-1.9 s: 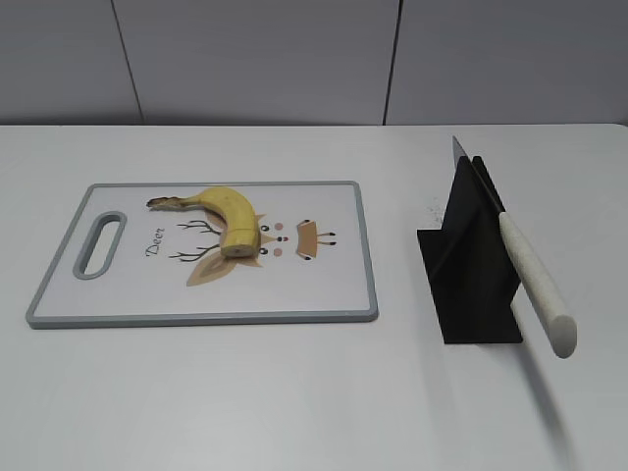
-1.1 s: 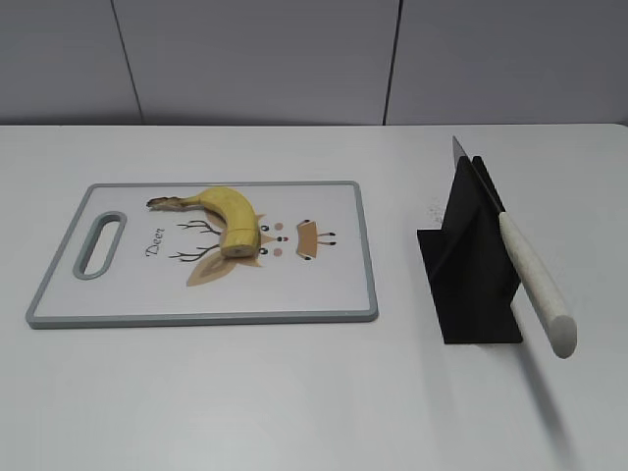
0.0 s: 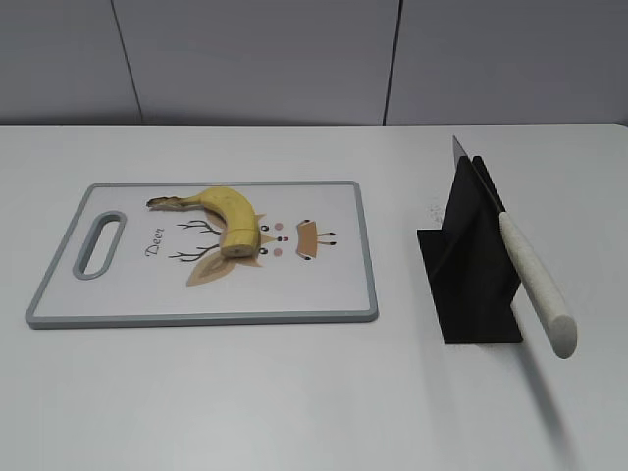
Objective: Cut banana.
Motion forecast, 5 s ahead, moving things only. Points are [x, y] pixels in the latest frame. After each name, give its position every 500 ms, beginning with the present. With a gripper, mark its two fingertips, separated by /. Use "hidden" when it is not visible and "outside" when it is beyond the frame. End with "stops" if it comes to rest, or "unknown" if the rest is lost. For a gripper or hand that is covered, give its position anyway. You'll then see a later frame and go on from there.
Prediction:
robot's right gripper: outside outside outside outside outside [588, 266]/outside [528, 285]/[592, 276] [506, 306]/[565, 295] [510, 317]/[556, 309] [520, 314]/[543, 311] [516, 307]/[539, 306]

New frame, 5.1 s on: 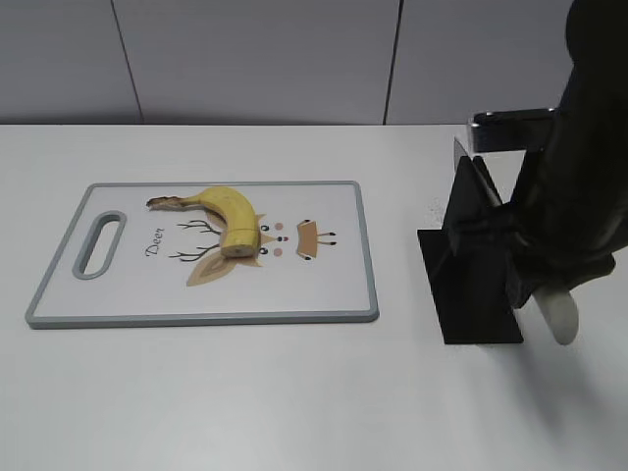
white-handled knife: [516, 238] [532, 209] [548, 165] [549, 119] [520, 54] [456, 33] [336, 102] [277, 137] [267, 136] [257, 141] [261, 144]
robot's left gripper: outside outside outside outside outside outside outside/[10, 86] [112, 82]/[114, 146] [137, 101]/[139, 158] [143, 125]/[144, 147] [147, 137]/[148, 158]
robot's right gripper: [516, 298]/[539, 298] [530, 261]/[554, 261] [549, 223]/[574, 224] [564, 188]/[589, 185] [553, 118]/[575, 110] [495, 83]/[510, 71] [423, 138]/[428, 123] [364, 167]/[365, 153] [353, 154]/[353, 140] [338, 170]/[338, 158] [352, 170]/[353, 158]

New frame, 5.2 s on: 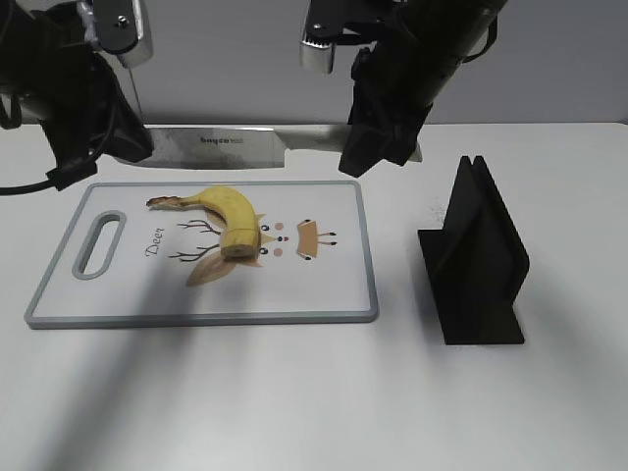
white-handled knife: [265, 144] [271, 165] [279, 189] [286, 210] [286, 213] [284, 216] [283, 220] [283, 224] [282, 228] [282, 230] [281, 223]
robot's left gripper: [147, 140]/[148, 153] [154, 163]/[154, 169] [180, 193]/[180, 199] [186, 217]/[186, 221] [188, 223]/[188, 226] [189, 226]/[189, 229] [188, 227]/[188, 230] [190, 233]/[190, 236] [193, 234]/[193, 237] [194, 239]/[194, 241] [191, 244]/[192, 246]
robot's right gripper: [347, 168]/[348, 156] [354, 185]/[358, 173] [368, 210]/[372, 198] [364, 227]/[369, 215] [363, 230]/[367, 218] [361, 230]/[365, 218] [360, 237]/[364, 224] [359, 237]/[363, 224] [356, 236]/[360, 223] [355, 253]/[359, 240] [354, 243]/[357, 231]

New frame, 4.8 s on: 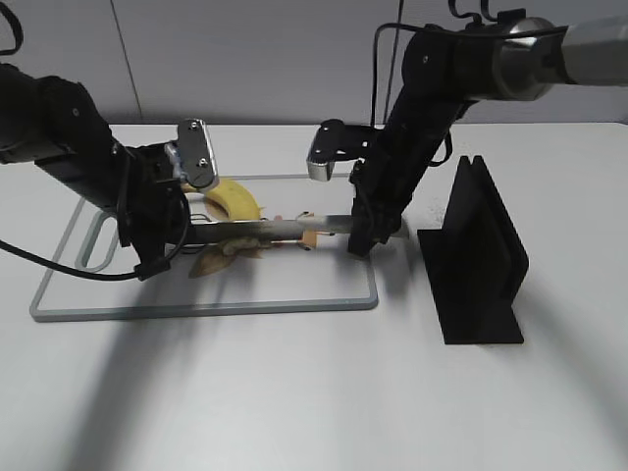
white-handled knife: [282, 230] [280, 216] [278, 202] [275, 189] [272, 176] [276, 140] [280, 100] [288, 58] [364, 7] [436, 53] [509, 100]
banana: [223, 207] [221, 212] [219, 216] stops
robot's left gripper: [194, 239]/[194, 241] [187, 237]/[187, 238] [187, 224]/[187, 225] [181, 203]/[181, 204] [178, 185]/[178, 187] [168, 161]/[168, 169] [129, 77]/[142, 143] outside/[43, 68] outside outside outside
robot's right gripper: [354, 250]/[357, 237] [354, 234]/[356, 222] [353, 215]/[356, 202] [350, 209]/[353, 197] [350, 189]/[353, 176] [354, 166]/[357, 152] [361, 126]/[362, 115] [372, 84]/[375, 72] [418, 26]/[429, 18] [473, 35]/[492, 34] [530, 126]/[552, 126]

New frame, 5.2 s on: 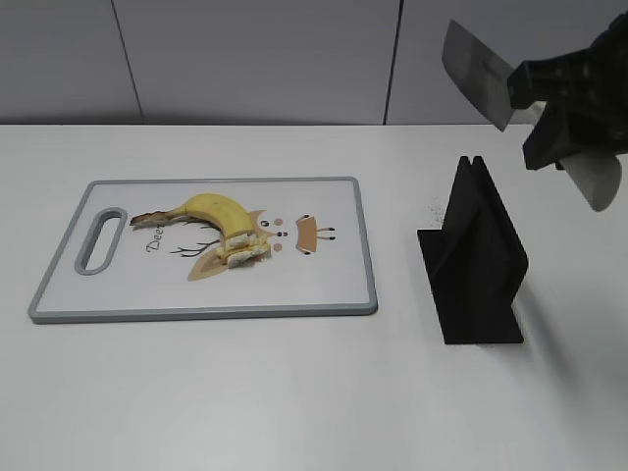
white-handled knife: [532, 115] [536, 143] [532, 160] [518, 191] [509, 213] [512, 223] [510, 230] stops
robot's right gripper: [535, 154]/[558, 156] [537, 191]/[560, 193] [536, 196]/[558, 197] [523, 226]/[544, 227] [512, 256]/[533, 257] [519, 271]/[543, 273] [481, 227]/[560, 227] [569, 181]/outside outside outside outside

